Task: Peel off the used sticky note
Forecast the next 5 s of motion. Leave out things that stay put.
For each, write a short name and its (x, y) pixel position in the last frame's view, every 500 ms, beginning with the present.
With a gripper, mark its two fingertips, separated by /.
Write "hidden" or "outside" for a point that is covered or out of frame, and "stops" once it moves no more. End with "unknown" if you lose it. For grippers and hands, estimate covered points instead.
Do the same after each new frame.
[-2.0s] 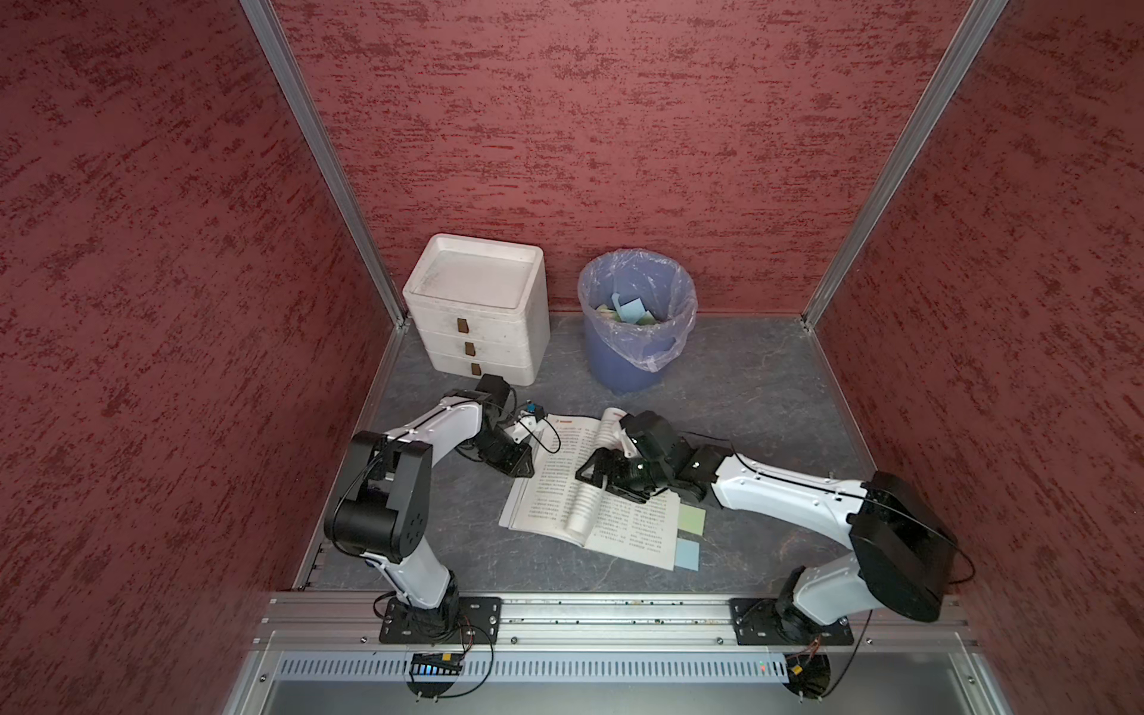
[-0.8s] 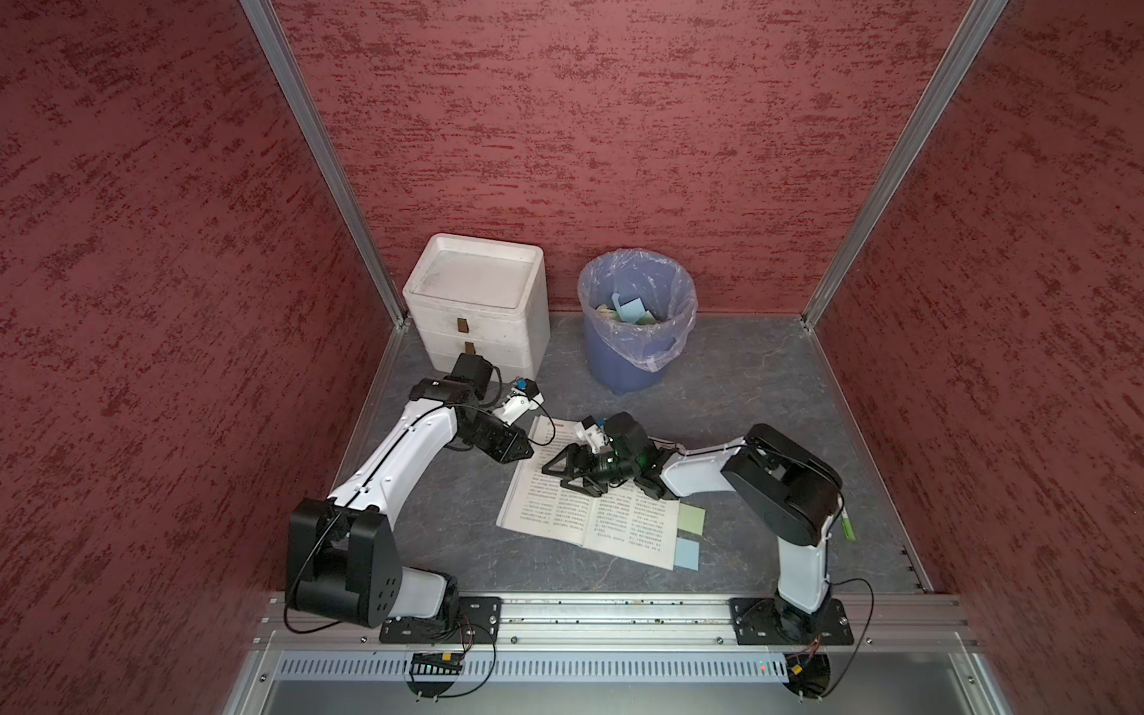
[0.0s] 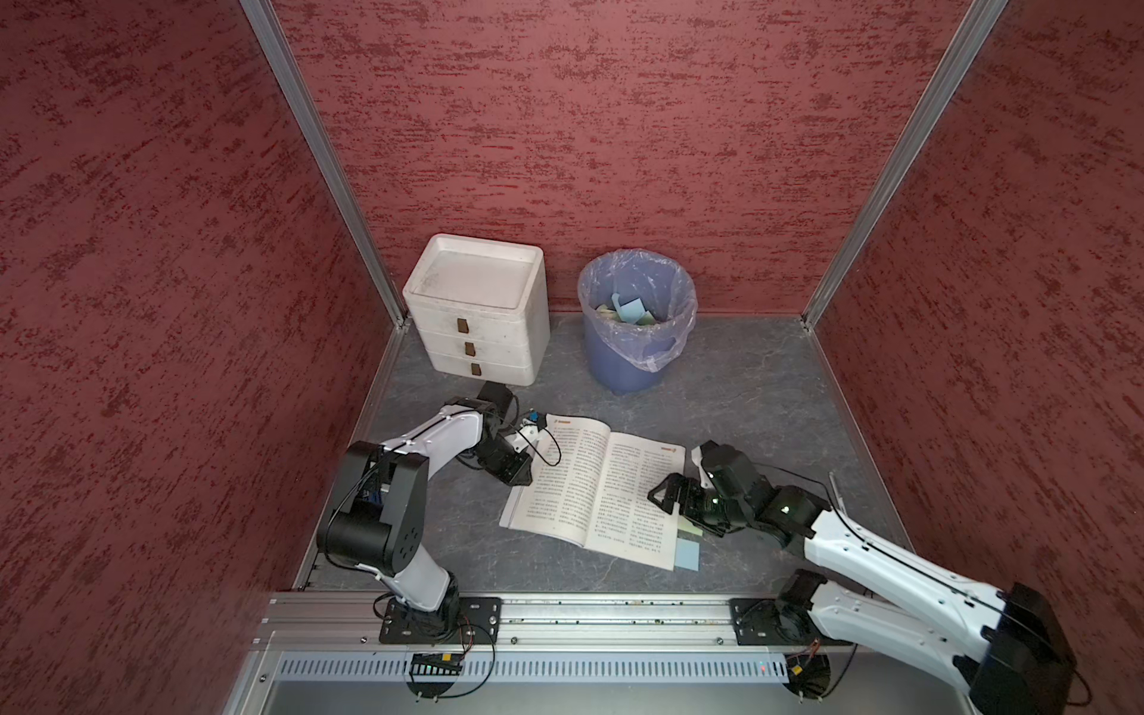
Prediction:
robot's left gripper: (526, 481)/(529, 483) (529, 483)/(532, 485) (530, 485)/(533, 487) (531, 486)/(534, 488) (527, 483)/(530, 485) (502, 470)/(505, 472) (498, 459)/(501, 460) (545, 454)/(548, 457) (610, 466)/(612, 470) (632, 472)/(634, 475) (648, 469)/(650, 472)
robot's right gripper: (649, 495)/(682, 511) (655, 512)/(689, 529) (642, 509)/(675, 525) (629, 503)/(660, 517) (579, 470)/(609, 479) (531, 473)/(563, 479) (515, 463)/(545, 471) (600, 450)/(633, 461) (690, 513)/(726, 533) (671, 502)/(695, 518) (673, 498)/(684, 504)

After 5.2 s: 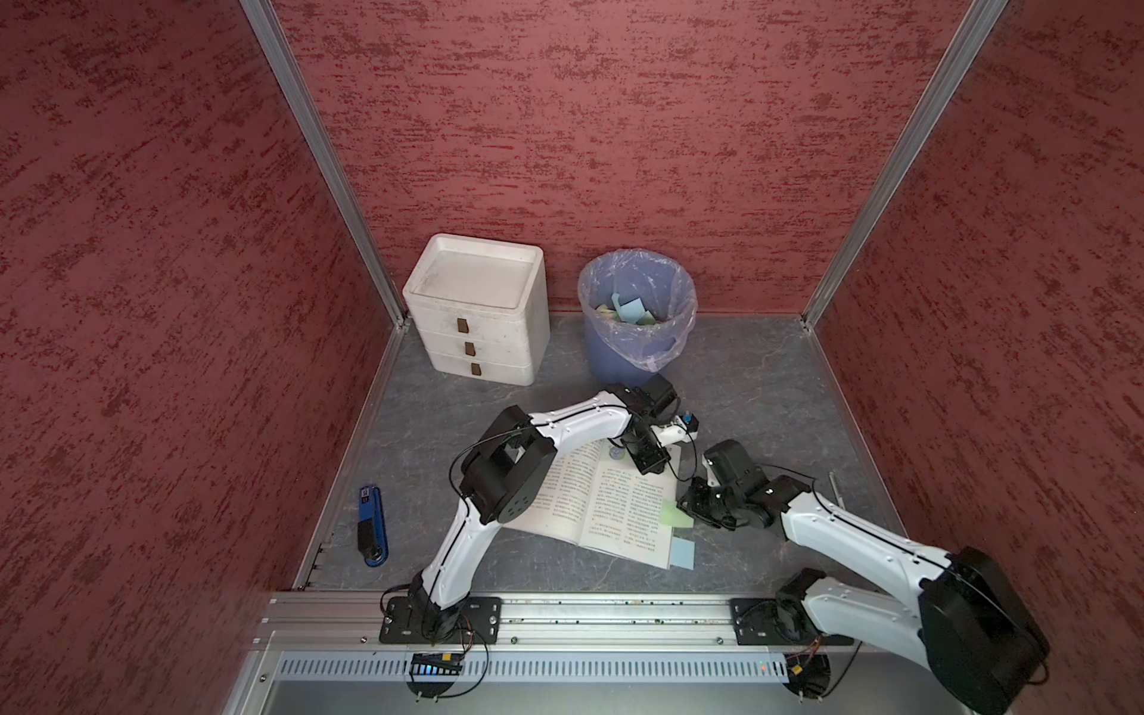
green sticky note: (677, 515) (675, 511) hidden hidden (656, 491) (646, 390) (636, 290) (636, 299) (645, 316) hidden hidden
robot's left gripper: (659, 468)/(660, 471) (669, 476)/(670, 479) (665, 475)/(667, 478) (664, 474)/(665, 477) (648, 440)/(656, 451) (556, 437)/(572, 447) (532, 467)/(548, 477) stops
robot's right gripper: (678, 504)/(687, 508) (683, 502)/(683, 503) (667, 505)/(668, 505) (654, 508)/(654, 508) (660, 483)/(660, 483) (674, 342)/(675, 342) (648, 280)/(649, 280) (618, 258)/(645, 260) (617, 271)/(657, 260) (609, 290)/(650, 267) (615, 264)/(664, 252)

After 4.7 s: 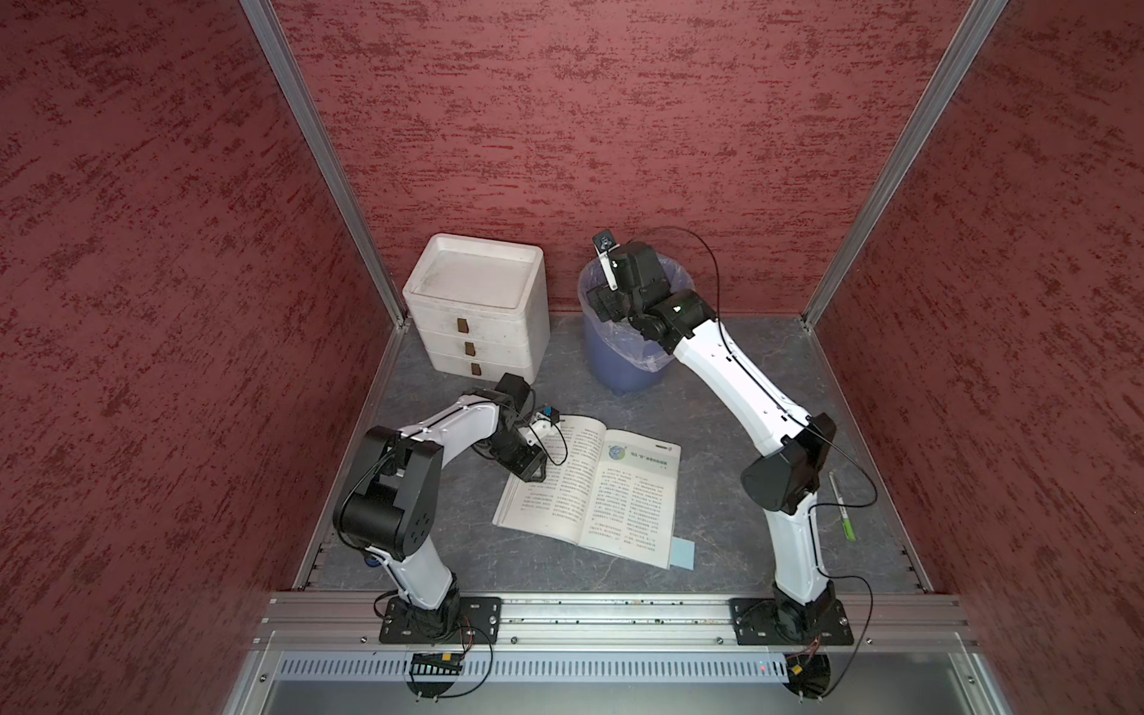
robot's left gripper: (529, 469)/(542, 480) (528, 471)/(542, 480) (527, 478)/(539, 486) (527, 479)/(537, 486) (528, 479)/(536, 485) (530, 481)/(537, 486) (531, 482)/(538, 487) (517, 479)/(524, 482) (494, 447)/(501, 449) (496, 443)/(504, 446) (560, 463)/(566, 469)
robot's right gripper: (607, 287)/(649, 265) (633, 295)/(682, 290) (687, 475)/(725, 487) (656, 518)/(687, 535) (641, 528)/(670, 546) (628, 523)/(656, 540) (608, 513)/(636, 526) (541, 493)/(572, 499) (527, 494)/(561, 496) (517, 484)/(547, 487) (642, 505)/(678, 515)

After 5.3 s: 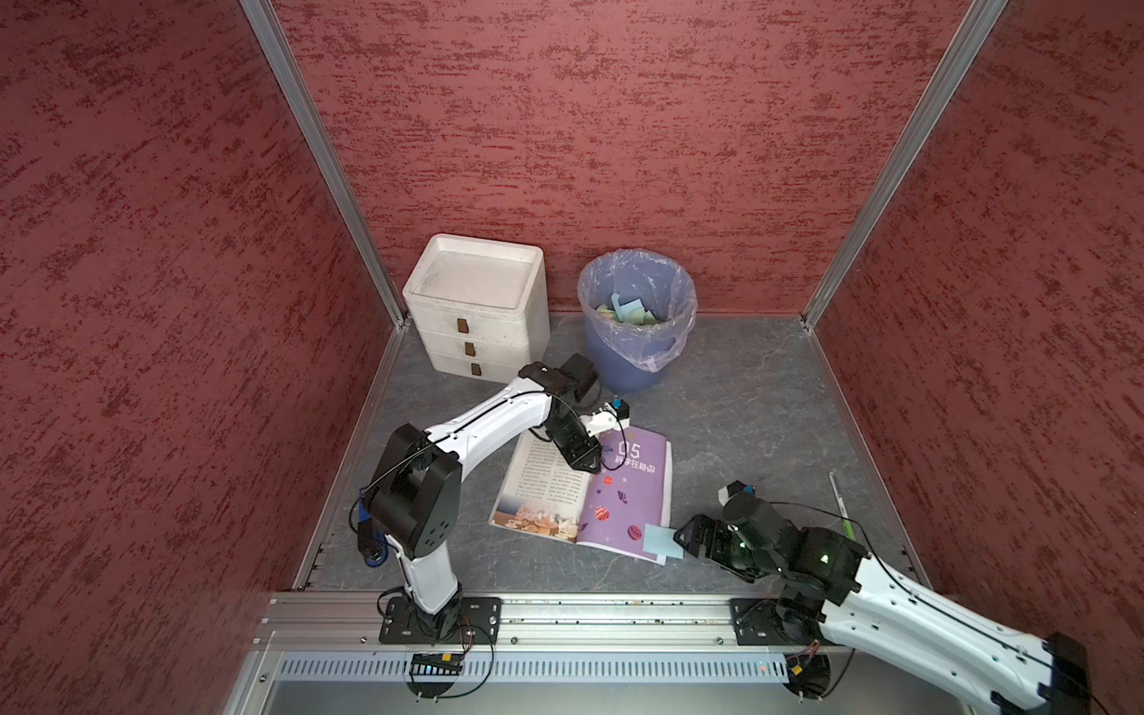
blue sticky note: (663, 542) (663, 542) (662, 542) (659, 540) (658, 534) (660, 526) hidden (660, 504) (713, 339) (634, 285) (632, 300)
robot's left gripper: (591, 464)/(596, 471) (612, 470)/(616, 477) (621, 469)/(626, 476) (644, 471)/(648, 479) (643, 482)/(647, 489) (642, 481)/(646, 488) (640, 478)/(643, 484) (637, 469)/(641, 477) (553, 432)/(568, 446) (491, 457)/(521, 469) (488, 451)/(519, 463)
robot's right gripper: (676, 537)/(713, 555) (661, 534)/(691, 550) (658, 530)/(677, 540) (663, 530)/(672, 534) (665, 521)/(666, 521) (659, 519)/(660, 519) (648, 541)/(649, 540) (659, 503)/(660, 502) (733, 305)/(734, 305) (643, 272)/(644, 272) (640, 270)/(651, 270)

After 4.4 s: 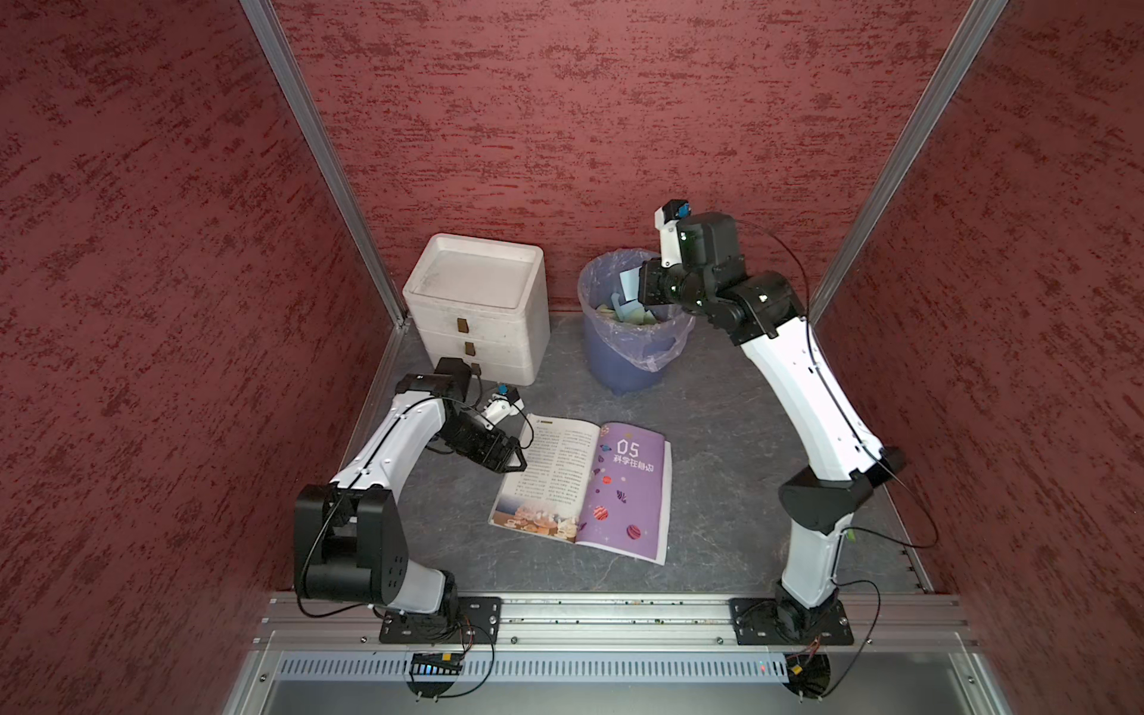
magazine: (584, 488) (584, 488) (584, 488) (584, 488) (585, 488) (586, 488) (584, 485) (577, 480) (563, 484) stops
blue sticky note: (635, 282) (633, 297) (631, 311) stops
robot's left gripper: (496, 456)/(524, 468) (487, 451)/(518, 463) (488, 452)/(518, 463) (498, 458)/(522, 467) (509, 469)/(525, 476) (513, 468)/(525, 475) (514, 469)/(526, 475) (519, 473)/(531, 479) (515, 470)/(527, 475) (511, 463)/(523, 469) (519, 476)/(529, 481)
robot's right gripper: (648, 269)/(650, 269) (645, 268)/(649, 268) (631, 266)/(667, 262) (683, 378)/(727, 386) (671, 476)/(705, 498) (655, 474)/(682, 500) (630, 466)/(649, 491) (610, 454)/(622, 470) (548, 443)/(572, 458) (590, 456)/(620, 472) (589, 467)/(611, 482)

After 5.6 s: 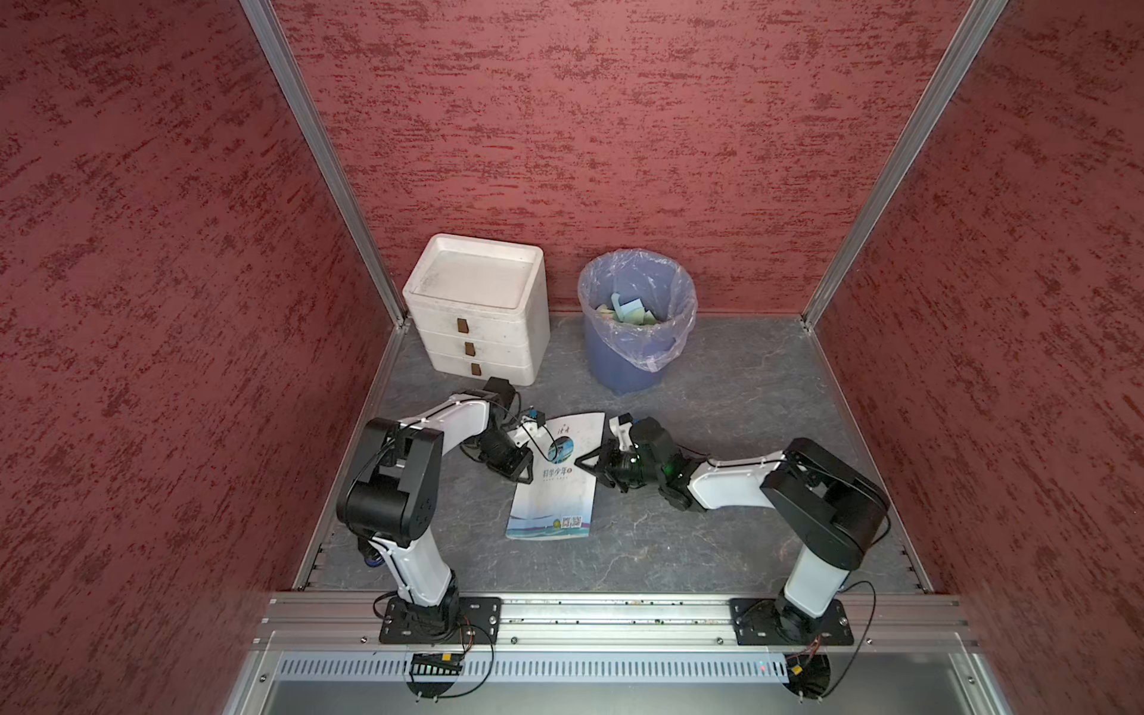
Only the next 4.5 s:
magazine: (556, 479) (620, 466) (733, 486) (669, 500) (624, 506) (616, 505) (609, 503) stops
robot's left gripper: (521, 477)/(530, 482) (518, 455)/(540, 467) (508, 446)/(537, 461) (498, 447)/(529, 460) (498, 450)/(528, 463) (550, 471)/(567, 488) (538, 459)/(559, 473) (490, 413)/(523, 419) (455, 403)/(491, 401) (466, 404)/(506, 410)
robot's right gripper: (576, 461)/(579, 464) (619, 452)/(621, 453) (734, 460)/(737, 460) (641, 476)/(644, 476) (556, 462)/(598, 468) (643, 480)/(679, 494) (614, 484)/(648, 496) (678, 399)/(720, 411) (759, 404)/(806, 419) (739, 414)/(783, 420)

